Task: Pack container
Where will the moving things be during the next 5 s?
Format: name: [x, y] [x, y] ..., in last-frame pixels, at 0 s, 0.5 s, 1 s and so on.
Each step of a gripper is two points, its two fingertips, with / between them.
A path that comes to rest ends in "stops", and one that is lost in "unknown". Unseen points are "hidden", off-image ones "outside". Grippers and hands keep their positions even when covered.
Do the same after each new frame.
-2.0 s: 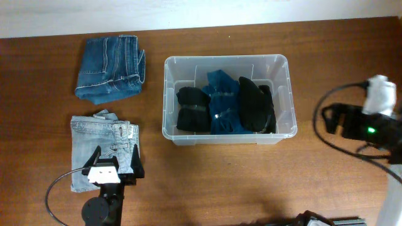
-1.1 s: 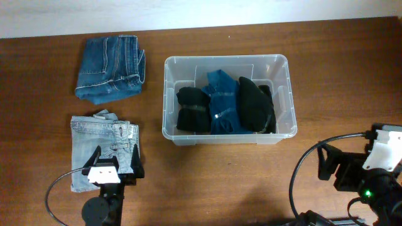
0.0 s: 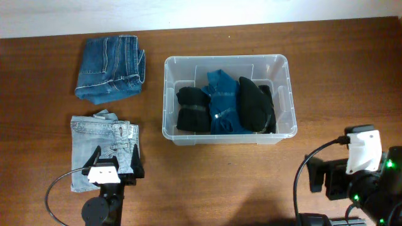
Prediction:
light blue folded jeans: [104, 151] [104, 151] [104, 151] [104, 151] [104, 151] [104, 151] [104, 151] [94, 153] [85, 155] stops
robot's left gripper: [101, 146]/[135, 145] [105, 146]/[139, 146] [93, 141]/[131, 143] [81, 108]/[119, 109] [95, 133]/[128, 131] [102, 138]/[133, 135] [105, 140]/[135, 136] [98, 145]/[128, 142] [83, 149]/[114, 145] [91, 144]/[121, 143] [93, 140]/[123, 139]
robot's right gripper: [307, 157]/[348, 151] [316, 155]/[360, 153] stops

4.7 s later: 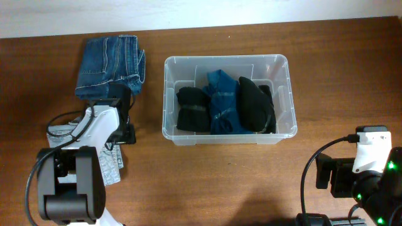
light blue folded jeans: [84, 155] [83, 155] [82, 155] [77, 157] [73, 158] [73, 158] [73, 158] [73, 158] [70, 161] [66, 164] [66, 164]
robot's left gripper: [93, 143]/[123, 141] [91, 141]/[121, 140] [85, 145]/[114, 145] [75, 147]/[104, 149] [80, 145]/[110, 145] [89, 145]/[112, 144] [88, 146]/[112, 144] [106, 146]/[108, 146] [87, 146]/[109, 145] [89, 144]/[119, 143] [84, 150]/[113, 145]

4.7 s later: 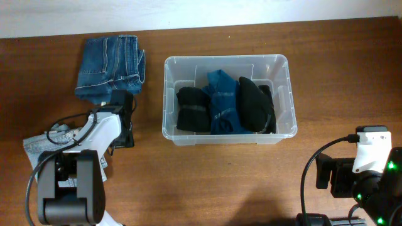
light blue folded jeans: [66, 164] [66, 164] [66, 164] [66, 164] [66, 164] [66, 164] [66, 164] [67, 162] [69, 158] [81, 148] [83, 147]
robot's left gripper: [89, 146]/[119, 144] [79, 153]/[108, 147] [79, 151]/[106, 145] [75, 133]/[105, 122] [23, 157]/[45, 127] [21, 187]/[31, 156] [33, 197]/[49, 169] [36, 195]/[53, 169] [44, 177]/[59, 155] [66, 171]/[74, 156] [75, 165]/[75, 164]

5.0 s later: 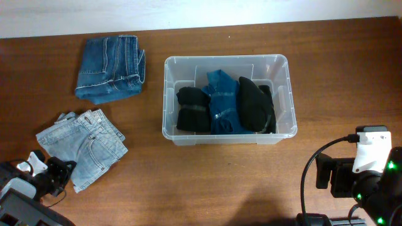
light blue folded jeans: [83, 147] [83, 131] [129, 93] [203, 69] [247, 82] [236, 92] [232, 96] [232, 98] stops
robot's left gripper: [75, 165]/[75, 164] [77, 143]/[78, 141] [80, 66]/[82, 66] [206, 65]/[208, 66] [246, 77]/[248, 77] [214, 93]/[232, 91] [199, 74]/[225, 80] [211, 76]/[211, 76] [216, 100]/[216, 100] [237, 85]/[237, 85] [249, 104]/[249, 104]

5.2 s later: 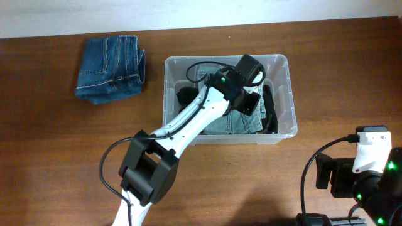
robot's left gripper: [249, 102]/[249, 102] [247, 107]/[247, 107] [255, 128]/[255, 128] [257, 81]/[257, 81] [247, 86]/[247, 86] [243, 81]/[247, 83] [141, 29]/[179, 34] [81, 35]/[81, 35] [92, 65]/[92, 65] [104, 83]/[104, 83] [109, 85]/[111, 84]

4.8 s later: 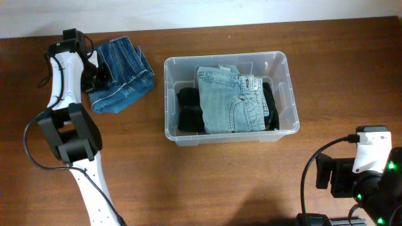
dark blue folded jeans: [116, 75] [116, 75] [116, 75] [117, 75] [121, 74] [124, 69] [103, 51] [166, 54] [222, 68] [241, 86] [229, 94]
robot's left gripper: [110, 87]/[110, 87] [82, 76]/[93, 70] [70, 92]/[88, 74] [88, 90]/[100, 73] [106, 86]/[117, 74] [114, 87]/[115, 85] [95, 52]/[97, 50] [153, 47]/[156, 47] [232, 66]/[236, 67] [231, 85]/[235, 85] [193, 93]/[225, 93]

